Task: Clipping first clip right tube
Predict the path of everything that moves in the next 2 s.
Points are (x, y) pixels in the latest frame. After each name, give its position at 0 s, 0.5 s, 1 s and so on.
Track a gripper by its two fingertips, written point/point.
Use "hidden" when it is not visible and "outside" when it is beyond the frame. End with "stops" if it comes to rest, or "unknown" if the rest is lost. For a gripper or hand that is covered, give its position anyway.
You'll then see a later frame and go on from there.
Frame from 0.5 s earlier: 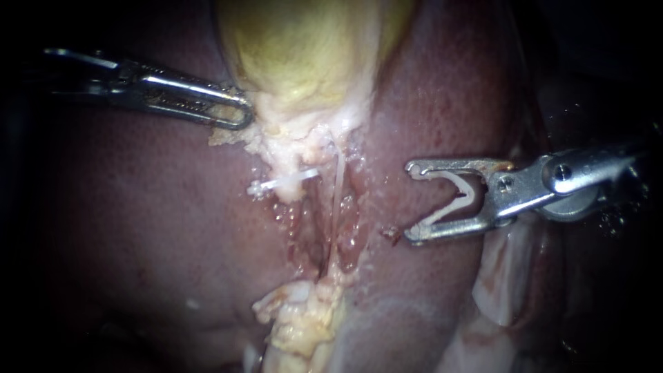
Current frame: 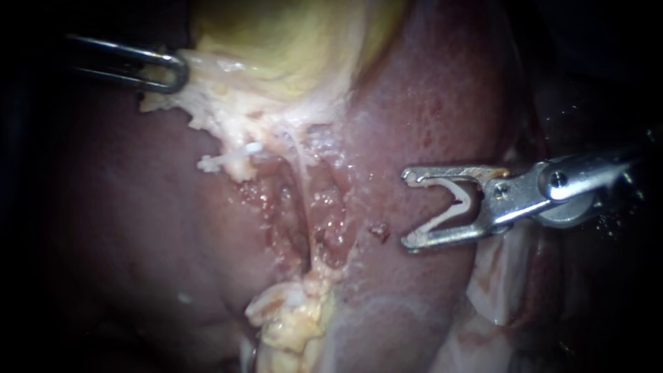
white surgical clip: (442, 205) (382, 246) (358, 264) (334, 283) (319, 294)
right gripper: (404, 175)/(403, 245) (346, 220)/(346, 279) (320, 246)/(322, 293) (294, 273)/(298, 307) (279, 289)/(284, 316)

